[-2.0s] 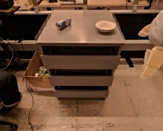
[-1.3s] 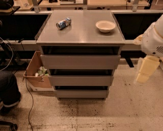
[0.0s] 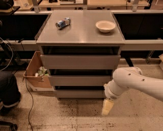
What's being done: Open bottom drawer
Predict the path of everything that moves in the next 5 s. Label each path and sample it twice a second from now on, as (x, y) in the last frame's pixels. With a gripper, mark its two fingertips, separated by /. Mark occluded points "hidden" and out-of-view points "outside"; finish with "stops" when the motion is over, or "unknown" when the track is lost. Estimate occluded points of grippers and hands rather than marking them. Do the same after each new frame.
robot gripper: (104, 115)/(104, 85) (101, 115)/(103, 87) (98, 116)/(101, 90) (93, 115)/(98, 91) (86, 113)/(93, 92) (84, 112)/(91, 92) (83, 112)/(90, 92) (84, 111)/(93, 93) (85, 109)/(94, 92) (85, 106)/(94, 90) (85, 103)/(93, 88)

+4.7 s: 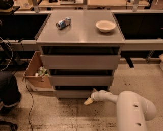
grey drawer: (81, 93) (81, 93) (81, 93) (81, 93) (81, 95) (81, 96) (81, 97) (81, 98) (81, 100) (81, 101) (81, 103)
robot gripper: (85, 104)/(94, 89) (84, 103)/(93, 88) (85, 101)/(93, 88) (85, 100)/(92, 89) (85, 102)/(90, 92) (85, 104)/(90, 94) (85, 106)/(89, 97) (85, 108)/(89, 99) (85, 110)/(88, 103) (85, 114)/(88, 106) (84, 128)/(90, 111)

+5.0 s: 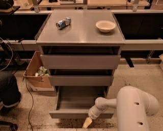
grey drawer: (81, 103) (81, 105) (81, 105) stops
robot gripper: (84, 128)/(90, 111) (84, 128)/(90, 111) (86, 129)/(92, 112) (88, 129)/(95, 112) (91, 125)/(97, 109) (92, 120)/(96, 109) (93, 116)/(95, 110) (93, 113)/(94, 111) (93, 114)/(94, 112) (92, 115)/(93, 113) (91, 116)/(92, 114)

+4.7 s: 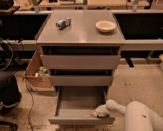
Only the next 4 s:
robot gripper: (92, 115)/(92, 113) (90, 116)/(91, 114) (89, 117)/(90, 115) (88, 118)/(89, 116) (88, 118)/(89, 116) (89, 118)/(89, 116) (92, 115)/(93, 113) (99, 109)/(100, 107) (105, 103)/(106, 101)

